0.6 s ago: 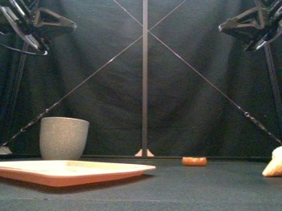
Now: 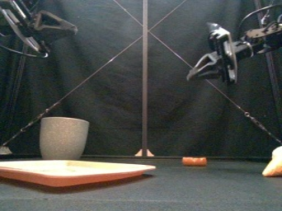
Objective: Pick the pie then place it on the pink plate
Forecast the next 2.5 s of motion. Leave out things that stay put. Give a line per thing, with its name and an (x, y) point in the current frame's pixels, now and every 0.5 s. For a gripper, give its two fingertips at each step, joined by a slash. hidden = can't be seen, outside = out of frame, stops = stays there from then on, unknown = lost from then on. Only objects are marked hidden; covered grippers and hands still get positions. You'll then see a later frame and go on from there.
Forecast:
left gripper: (77, 31)/(77, 29) (75, 37)/(75, 35) (73, 42)/(73, 40) (71, 46)/(72, 44) stops
right gripper: (187, 78)/(189, 80) (186, 102)/(196, 105) (184, 126)/(203, 131) (179, 145)/(205, 151) (181, 157)/(209, 161) (177, 163)/(208, 165)

